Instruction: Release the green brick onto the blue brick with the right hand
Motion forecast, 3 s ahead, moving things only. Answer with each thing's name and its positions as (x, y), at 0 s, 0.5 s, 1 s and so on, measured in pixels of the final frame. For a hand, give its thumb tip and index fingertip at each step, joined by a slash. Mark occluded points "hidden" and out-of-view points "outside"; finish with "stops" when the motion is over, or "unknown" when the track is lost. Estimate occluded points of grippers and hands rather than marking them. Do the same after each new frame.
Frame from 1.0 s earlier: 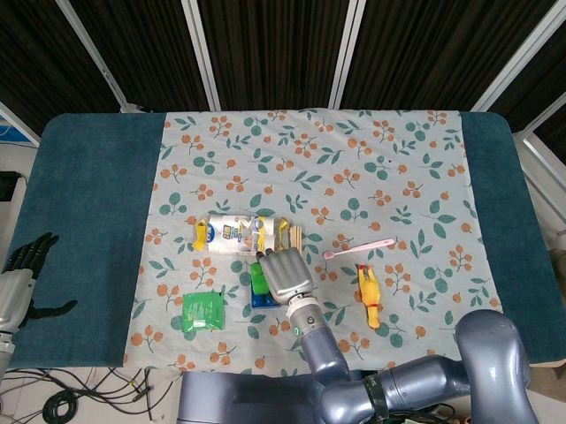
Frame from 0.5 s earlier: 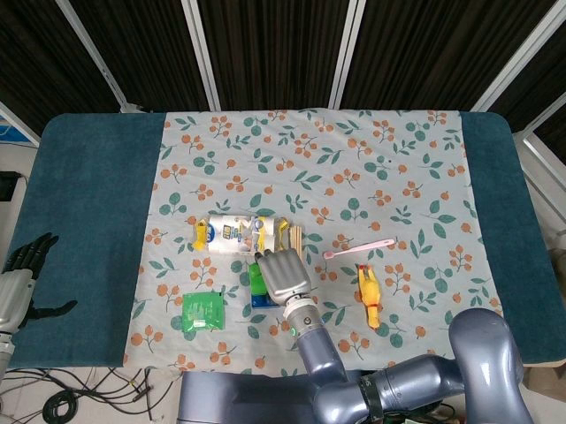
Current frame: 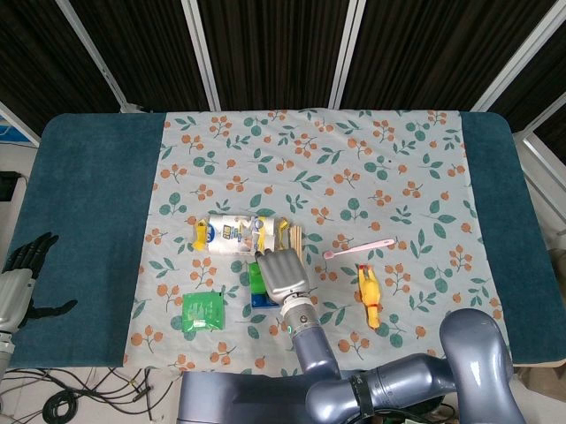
green brick: (264, 278) (264, 278) (265, 279) (267, 280) (268, 277) (272, 263) (272, 263)
right robot hand: (269, 289)/(258, 256) (269, 289)/(258, 257) (270, 291)/(260, 258) (272, 292)/(261, 259) (274, 293)/(261, 255) (290, 291)/(277, 237) (349, 291)/(336, 229)

